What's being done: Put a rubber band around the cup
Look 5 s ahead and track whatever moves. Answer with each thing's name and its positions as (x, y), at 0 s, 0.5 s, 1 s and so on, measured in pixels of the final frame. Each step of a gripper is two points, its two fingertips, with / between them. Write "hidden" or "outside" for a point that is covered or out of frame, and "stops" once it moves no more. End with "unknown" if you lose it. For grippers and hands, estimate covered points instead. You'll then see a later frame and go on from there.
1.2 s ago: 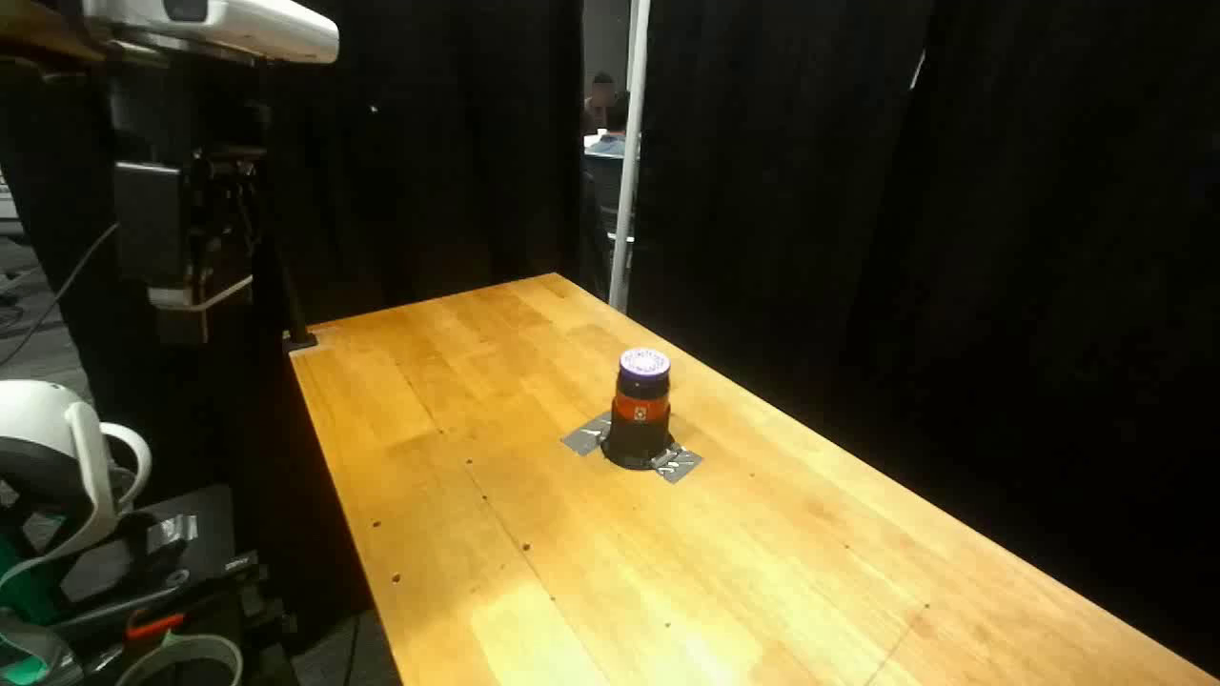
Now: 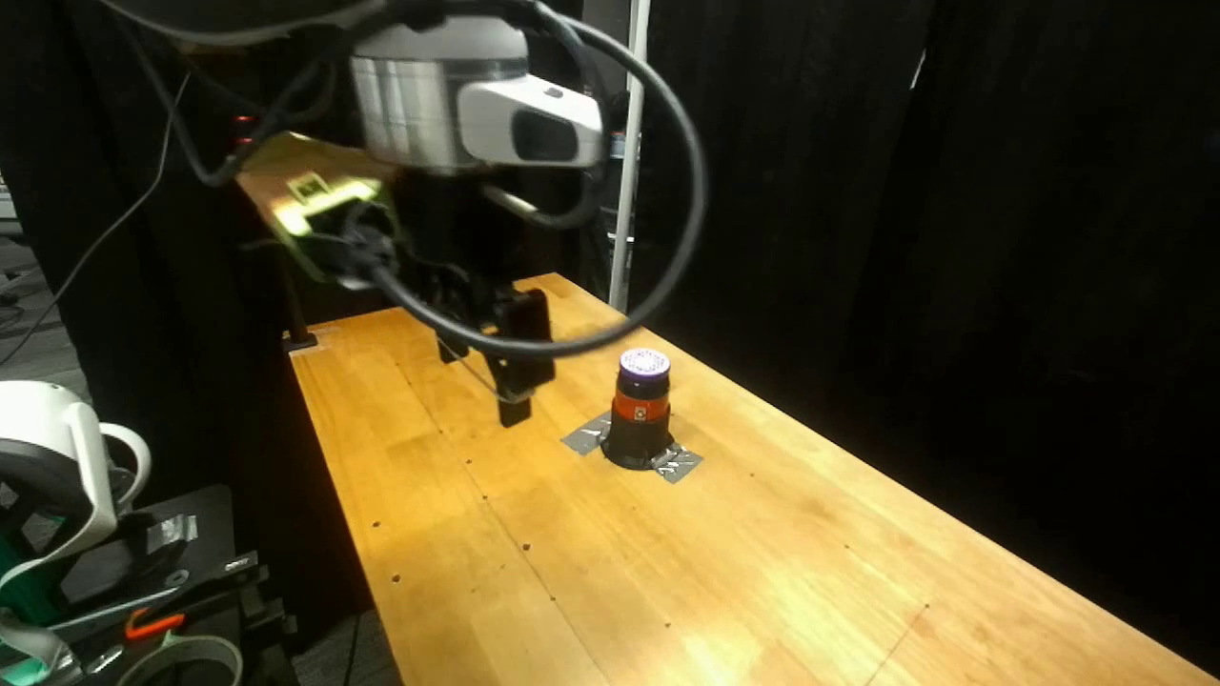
rubber band: (484, 372) (577, 356) (638, 355) (657, 357) (652, 360) (648, 363) (641, 369) (628, 379) (615, 389) (611, 400) (618, 406)
gripper: (512, 418)/(455, 361) (608, 387)/(540, 346) (678, 392)/(613, 362) (684, 379)/(622, 349) (676, 378)/(618, 348) (676, 384)/(620, 357) (671, 393)/(614, 367) (665, 403)/(607, 375) (643, 420)/(583, 390) (633, 427)/(578, 401) (620, 425)/(600, 418)

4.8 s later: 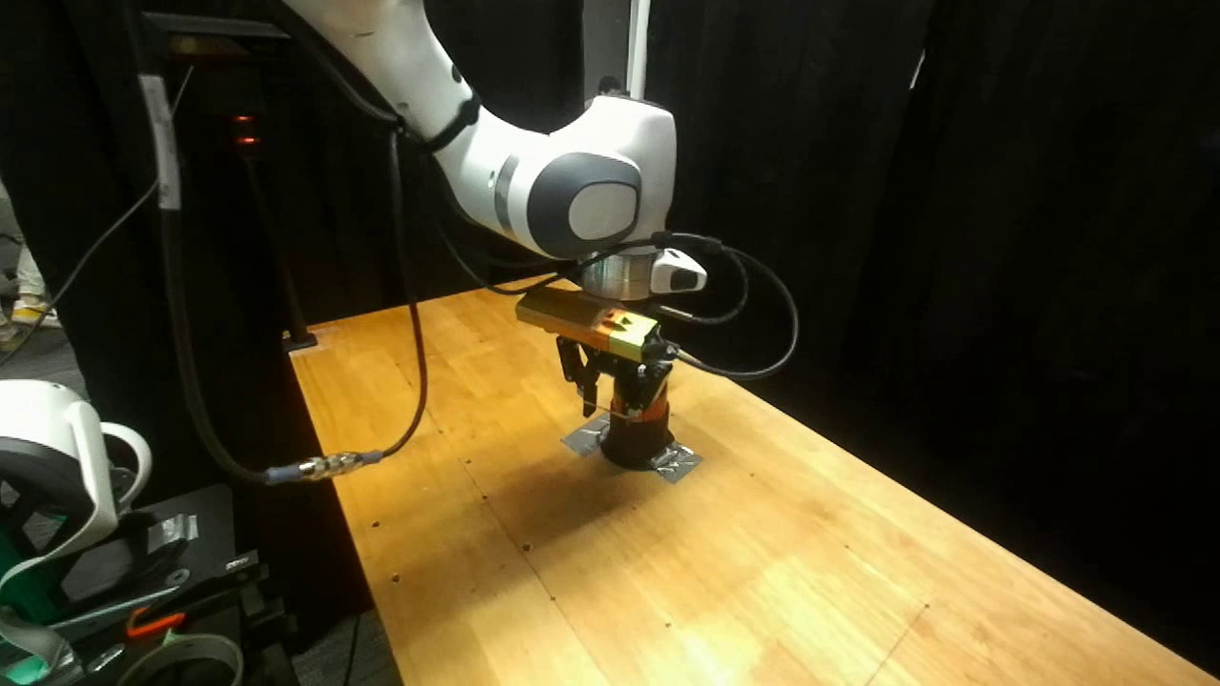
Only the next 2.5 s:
rubber band: (616, 408) (623, 402) (629, 397) stops
gripper: (625, 428)/(589, 413) (610, 426)/(606, 424) (602, 416)/(597, 415) (605, 403)/(599, 402) (602, 388)/(597, 387) (606, 372)/(601, 371)

